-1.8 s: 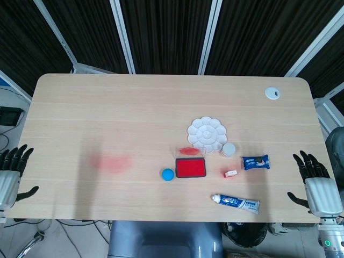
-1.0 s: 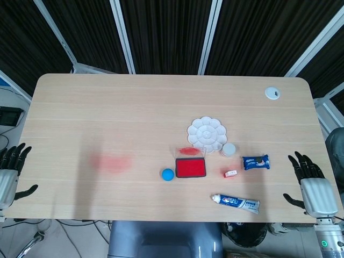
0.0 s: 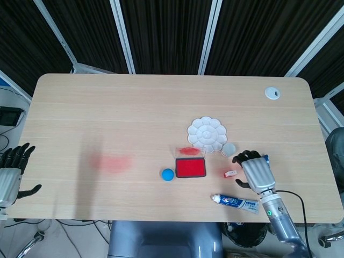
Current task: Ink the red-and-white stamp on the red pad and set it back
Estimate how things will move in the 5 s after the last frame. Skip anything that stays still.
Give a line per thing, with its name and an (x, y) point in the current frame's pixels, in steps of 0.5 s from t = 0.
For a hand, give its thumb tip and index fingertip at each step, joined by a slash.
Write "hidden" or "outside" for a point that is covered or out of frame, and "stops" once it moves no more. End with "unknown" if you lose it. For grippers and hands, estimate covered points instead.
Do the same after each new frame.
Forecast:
red-and-white stamp: (231, 174) (231, 174) (231, 174) (231, 174) (231, 174) (231, 174) (230, 173) (221, 172) (209, 169) (196, 167) (193, 165)
right robot hand: (236, 180)/(233, 162) (228, 180)/(225, 165) (228, 179)/(226, 167) (229, 178)/(228, 169) (229, 177)/(229, 170) (229, 177)/(229, 171) (228, 177)/(228, 170) (219, 174)/(219, 168) (208, 172)/(207, 165) (193, 170)/(193, 163) (191, 168)/(191, 161)

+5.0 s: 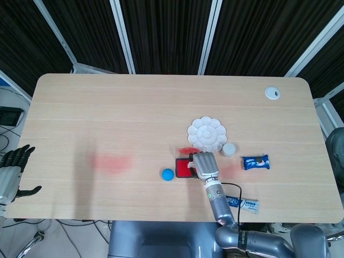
red-and-white stamp: (193, 165) (193, 165) (193, 166) (194, 167) (194, 167) (197, 165) (206, 162) (220, 163) stops
right robot hand: (191, 168)/(191, 161) (191, 169)/(191, 162) (191, 169)/(191, 162) (191, 169)/(191, 163) (192, 170)/(191, 163) (195, 168)/(194, 161) (204, 164)/(205, 158) (218, 166)/(218, 160) stops

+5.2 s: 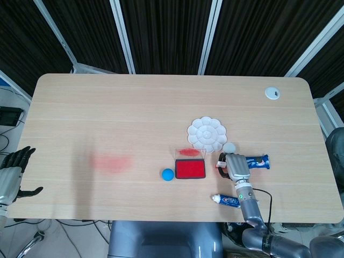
right robot hand: (219, 167)/(220, 161) (220, 168)/(221, 162) (220, 169)/(221, 163) (220, 170)/(221, 165) (220, 171)/(221, 165) (220, 171)/(221, 165) (222, 171)/(223, 165) (223, 171)/(223, 165) (223, 171)/(223, 165) (223, 171)/(223, 163) (222, 176)/(220, 159)

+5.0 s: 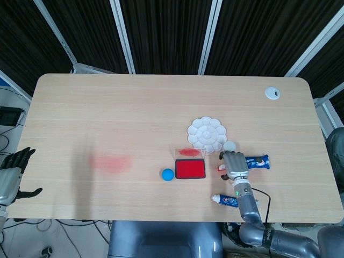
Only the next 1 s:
right robot hand: (222, 176)/(220, 159) (222, 177)/(219, 153) (242, 176)/(238, 140)

